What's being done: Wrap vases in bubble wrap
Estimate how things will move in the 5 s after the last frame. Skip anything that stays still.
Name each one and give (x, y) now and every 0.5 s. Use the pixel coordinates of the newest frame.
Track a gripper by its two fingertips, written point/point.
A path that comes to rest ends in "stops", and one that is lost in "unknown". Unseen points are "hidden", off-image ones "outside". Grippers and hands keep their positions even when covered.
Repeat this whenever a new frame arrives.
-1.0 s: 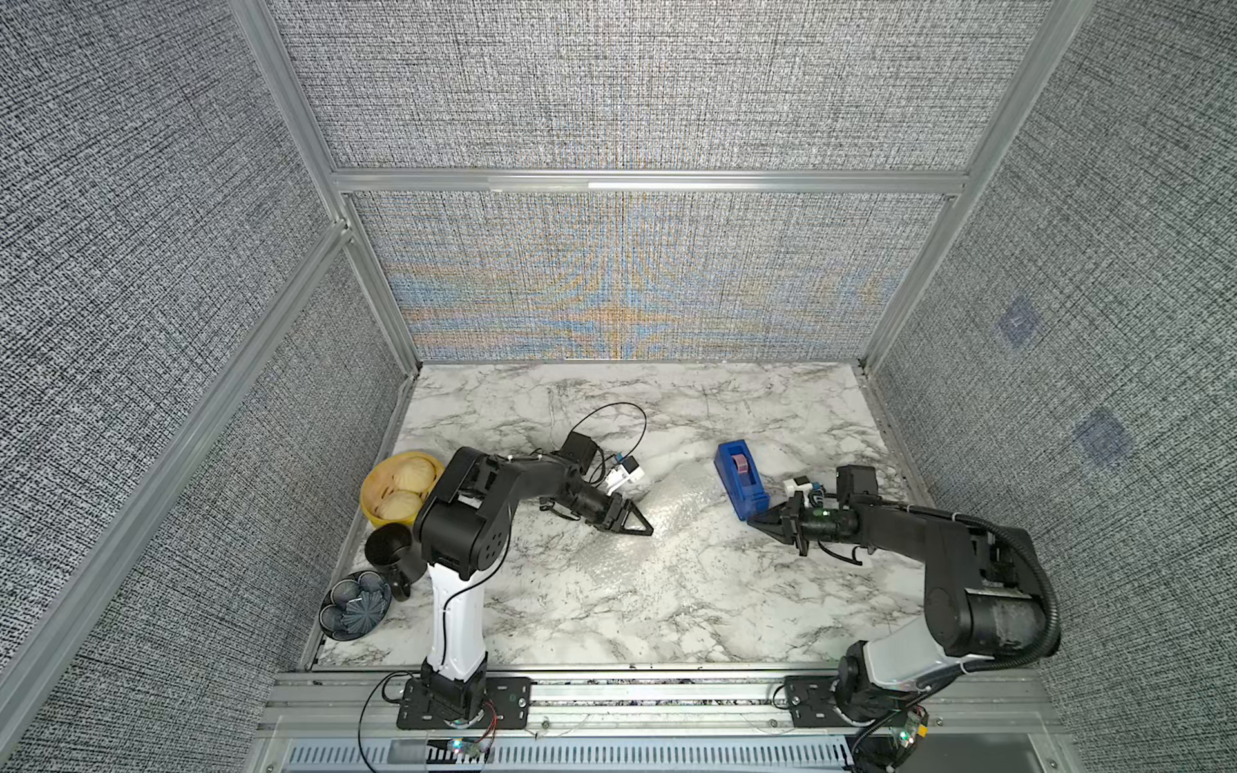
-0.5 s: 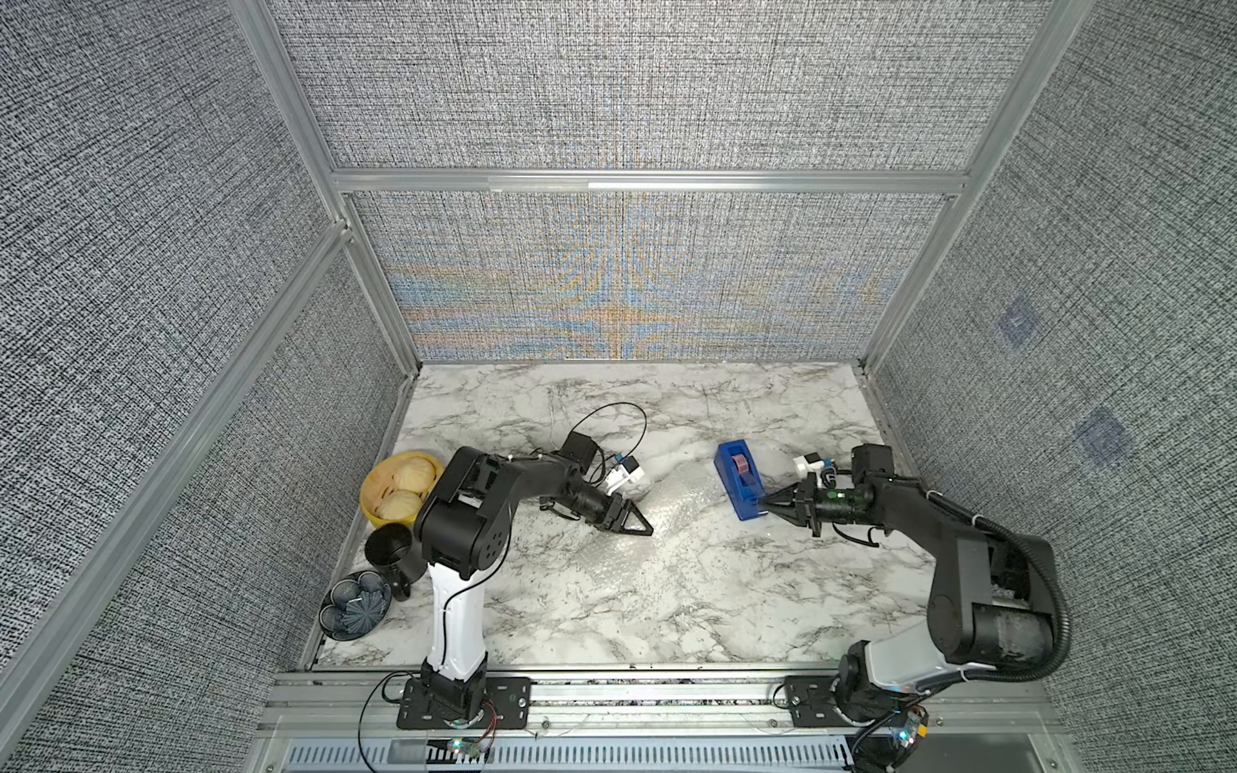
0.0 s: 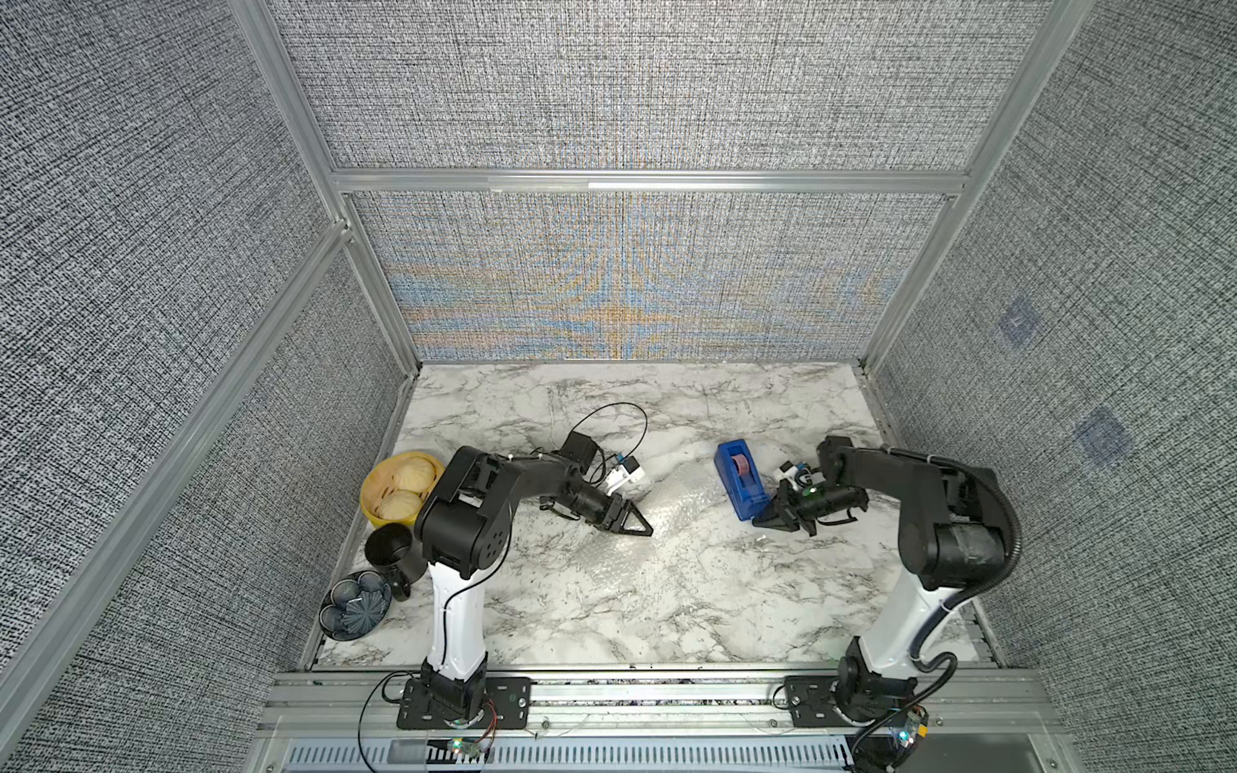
robot's right gripper: (755, 525)/(756, 525) (789, 515)/(790, 516) (673, 520)/(674, 519) (666, 535)/(666, 535) (670, 531)/(670, 531) (670, 538)/(676, 541) (666, 525)/(680, 531) (662, 518)/(690, 533) (686, 522)/(706, 533) (671, 499)/(672, 500) (679, 520)/(679, 520)

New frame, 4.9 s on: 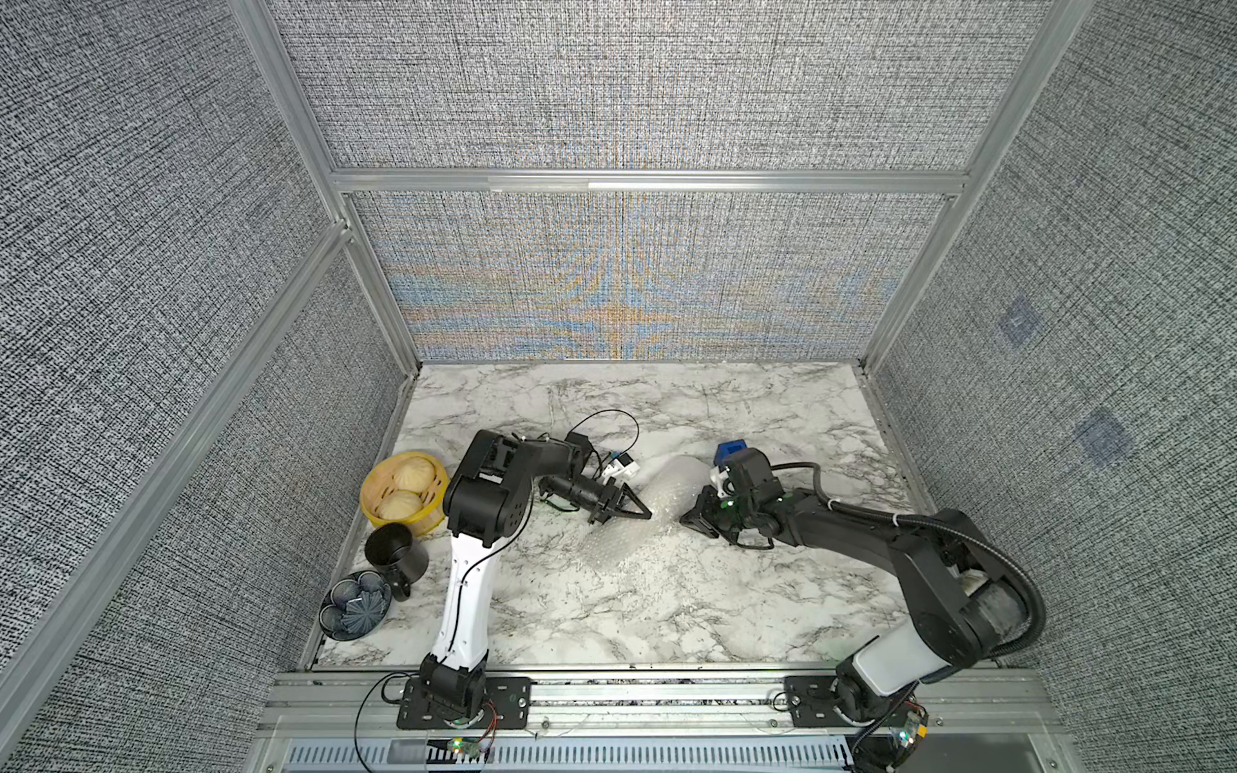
robot's left gripper: (638, 531)/(647, 521) (638, 531)/(647, 521) (633, 527)/(645, 520) (632, 526)/(647, 525) (634, 523)/(648, 521) (634, 521)/(648, 520) (634, 522)/(648, 521) (628, 519)/(645, 520) (598, 483)/(637, 491) (506, 461)/(556, 467) (472, 478)/(519, 480)
robot's right gripper: (680, 520)/(680, 521) (666, 515)/(667, 516) (700, 510)/(712, 520) (665, 512)/(677, 524) (656, 511)/(658, 514) (680, 512)/(696, 527) (673, 511)/(674, 512) (690, 502)/(703, 513) (779, 463)/(806, 474) (827, 500)/(877, 516) (798, 473)/(844, 479)

